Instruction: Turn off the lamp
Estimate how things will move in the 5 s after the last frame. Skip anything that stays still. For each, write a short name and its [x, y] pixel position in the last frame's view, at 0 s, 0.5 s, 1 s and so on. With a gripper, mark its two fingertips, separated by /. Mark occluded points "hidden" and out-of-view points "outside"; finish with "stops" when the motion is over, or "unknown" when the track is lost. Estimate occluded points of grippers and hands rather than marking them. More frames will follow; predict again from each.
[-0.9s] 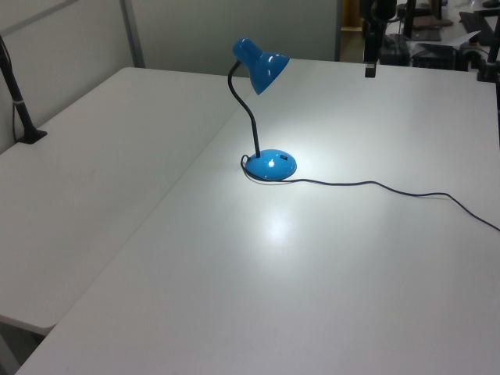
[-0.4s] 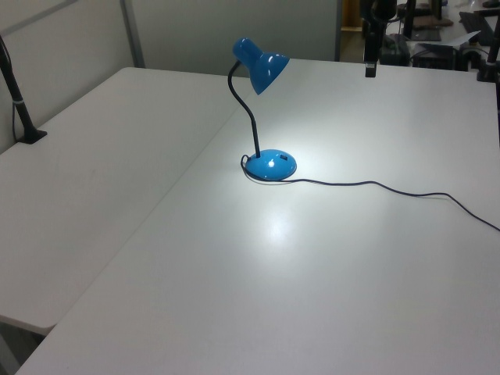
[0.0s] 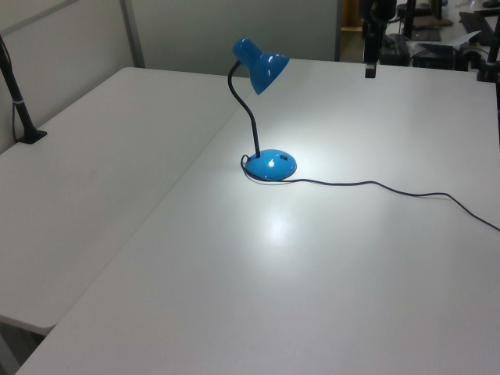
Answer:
gripper: [375, 59]/[370, 77] [377, 70]/[375, 79] [376, 76]/[376, 76] [366, 91]/[366, 91] [337, 122]/[337, 122] [313, 143]/[313, 143] [299, 151]/[299, 151] [289, 155]/[289, 155] [288, 156]/[288, 157] [290, 159]/[290, 159] [311, 158]/[311, 158]

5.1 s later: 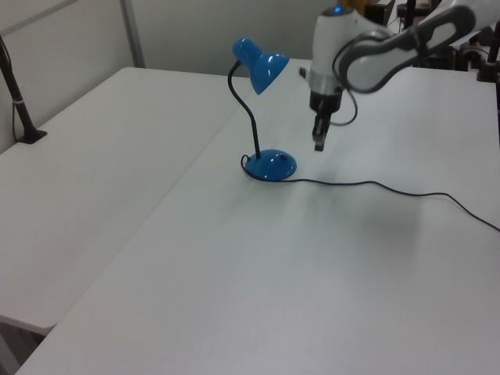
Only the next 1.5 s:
gripper: [320, 149]/[320, 149] [358, 107]/[358, 107] [367, 74]/[365, 79] [370, 56]/[363, 74]

